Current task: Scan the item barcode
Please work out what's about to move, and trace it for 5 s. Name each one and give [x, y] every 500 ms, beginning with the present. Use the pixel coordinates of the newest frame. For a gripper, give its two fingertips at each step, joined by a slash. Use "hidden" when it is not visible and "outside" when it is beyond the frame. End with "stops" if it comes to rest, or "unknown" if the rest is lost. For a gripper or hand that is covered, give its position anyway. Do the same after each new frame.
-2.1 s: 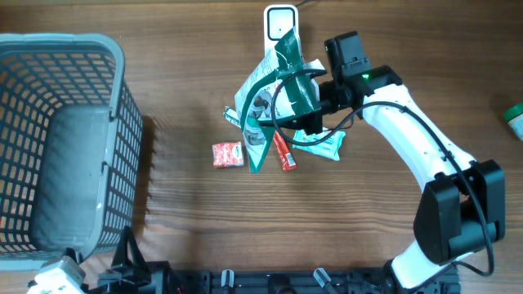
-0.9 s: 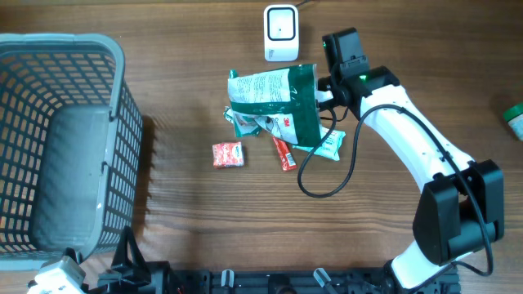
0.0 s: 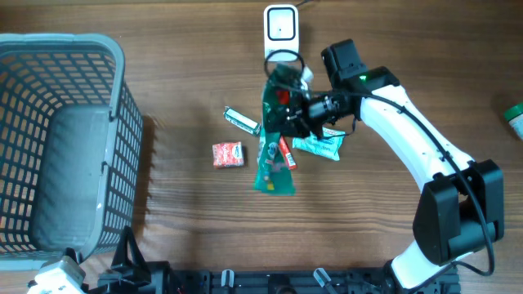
green 3M glove bag: [279, 129] [308, 111] [335, 108] [360, 129] [386, 149] [382, 167] [366, 193] [364, 192] [379, 126] [305, 37] [349, 40]
robot's right gripper: [268, 130]/[268, 131] [279, 121]/[280, 122] [354, 74]/[354, 75] [384, 76]/[384, 77] [380, 141]/[380, 142] [374, 164]/[373, 164] [359, 191]/[359, 192] [357, 185]/[357, 186] [372, 119]/[372, 120] outside [295, 3]/[296, 4]

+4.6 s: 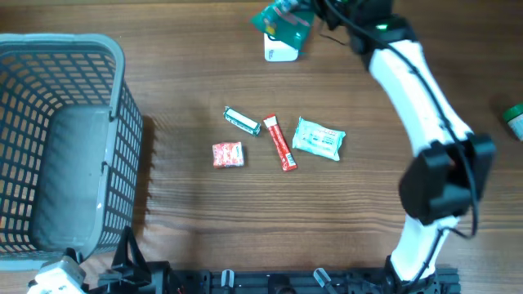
green 3M glove bag: [286, 18] [365, 45] [445, 72] [474, 89] stops
light teal wipes packet: [319, 139] [319, 139] [319, 139] [319, 139] [319, 139] [319, 139] [319, 139] [322, 135] [326, 108] [322, 107] [326, 121]
robot's right gripper: outside [300, 8]/[300, 9] [461, 54]/[462, 55] [483, 59]/[503, 94] [338, 75]/[373, 98] [292, 113]/[316, 126] [289, 125]/[313, 135] [308, 133]/[311, 133] [324, 102]/[326, 103] [323, 102]/[323, 102] [339, 114]/[341, 115]

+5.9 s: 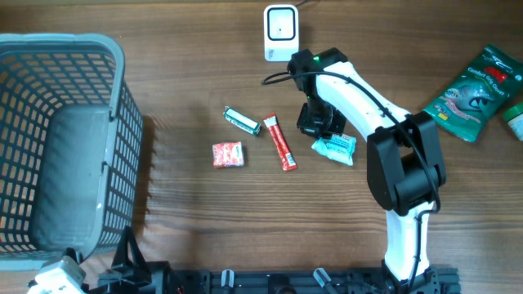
light teal wipes packet: [334, 147] [333, 147] [333, 147] [333, 147] [333, 147] [333, 147] [333, 147] [331, 147] [329, 148] [338, 142] [339, 129]
robot's right gripper: [322, 140]/[325, 141] [312, 138]/[340, 144] [305, 127]/[343, 136] [304, 126]/[343, 135] [307, 122]/[344, 134] [346, 103]/[384, 122] [346, 116]/[378, 138] [327, 132]/[353, 145] [335, 153]/[337, 154] [346, 145]/[347, 147] [343, 139]/[343, 141]

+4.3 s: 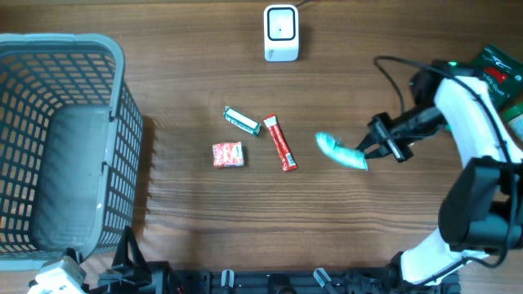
light teal wipes packet: [341, 152] [333, 128] [348, 130] [364, 144] [302, 70] [292, 34] [340, 60] [384, 81] [427, 101] [446, 109] [449, 108]
robot's right gripper: [352, 156]/[353, 158] [343, 140]/[344, 142] [358, 137]/[358, 139] [375, 144]/[376, 146] [318, 67]/[319, 69] [306, 37]/[307, 38] [361, 67]/[362, 68] [462, 97]/[466, 105] [434, 76]/[451, 115] [359, 85]/[388, 116] [288, 107]/[326, 126]

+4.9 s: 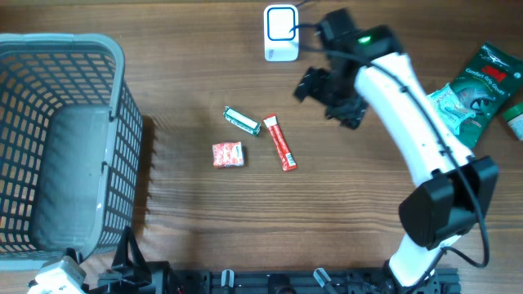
green and white gum pack: [242, 121] [242, 121] [242, 121] [241, 122] [240, 124] [239, 127] [238, 129] [238, 130] hidden hidden [281, 20]
robot's right gripper: [302, 101]/[339, 122] [261, 114]/[301, 128] [227, 127]/[260, 109] [235, 95]/[235, 94] [241, 119]/[242, 119] [233, 147]/[233, 147] [238, 136]/[265, 112] [241, 135]/[258, 116] [253, 135]/[258, 128] [286, 89]/[288, 85] [302, 28]/[304, 26]

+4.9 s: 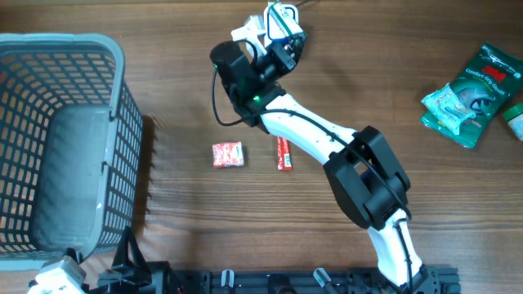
green and white gum pack: [281, 20] hidden hidden hidden hidden hidden [333, 101] [354, 72] [338, 56] [322, 39] [306, 23]
robot's right gripper: [300, 37]/[303, 35] outside outside outside outside [372, 95]/[377, 96] [333, 102]/[333, 108] [355, 79]/[354, 85] [355, 94]/[354, 99] [358, 103]/[360, 106] [307, 46]/[312, 46]

